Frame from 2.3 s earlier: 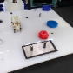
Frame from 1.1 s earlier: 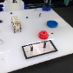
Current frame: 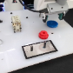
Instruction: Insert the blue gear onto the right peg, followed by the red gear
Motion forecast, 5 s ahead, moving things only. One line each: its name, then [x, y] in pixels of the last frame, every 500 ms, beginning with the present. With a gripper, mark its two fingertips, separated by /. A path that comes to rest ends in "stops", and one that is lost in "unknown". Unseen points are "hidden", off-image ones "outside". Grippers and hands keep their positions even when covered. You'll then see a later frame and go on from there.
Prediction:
blue gear: [52, 24] [52, 24] [53, 24] [56, 22] [58, 19] [57, 21] [54, 26] [52, 31] [49, 37] [44, 41] [45, 40]
gripper: [39, 25]/[56, 21] [40, 29]/[55, 25] [43, 28]/[57, 24] [46, 27]/[56, 24] [47, 22]/[59, 19] [42, 25]/[55, 22] [35, 32]/[50, 28] [32, 40]/[49, 36] [31, 49]/[48, 44] [26, 53]/[43, 48] [27, 50]/[44, 46]

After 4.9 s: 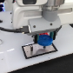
blue gear: [45, 40] [45, 39] [45, 41] [46, 41] [46, 44] [45, 46] [45, 47] stops
gripper: [27, 51]/[43, 47] [27, 50]/[43, 45] [27, 52]/[44, 48] [29, 52]/[45, 48] [29, 57]/[45, 52] [29, 57]/[45, 53] [28, 51]/[51, 44] [29, 43]/[51, 36] [27, 43]/[47, 37] [27, 46]/[47, 40] [28, 46]/[47, 40]

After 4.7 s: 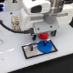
red gear: [44, 35] [44, 35] [46, 33] [48, 31] [52, 29] [53, 32] [51, 37] [50, 40] [49, 40] [48, 41] [47, 41]
gripper: [28, 46]/[47, 41] [28, 46]/[47, 40] [34, 44]/[43, 41] [36, 39]/[46, 36] [37, 39]/[49, 35] [37, 43]/[50, 39] [36, 50]/[48, 47] [35, 53]/[47, 49] [35, 51]/[47, 48] [32, 54]/[44, 51] [33, 53]/[45, 50]

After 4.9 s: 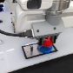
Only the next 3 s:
red gear: [47, 42] [48, 41] [48, 40] [47, 41] [46, 43] [46, 45] [45, 44]
gripper: [32, 54]/[44, 51] [34, 50]/[46, 47] [33, 53]/[45, 49] [33, 53]/[45, 49] [31, 55]/[43, 52] [32, 57]/[43, 54] [26, 51]/[51, 45]

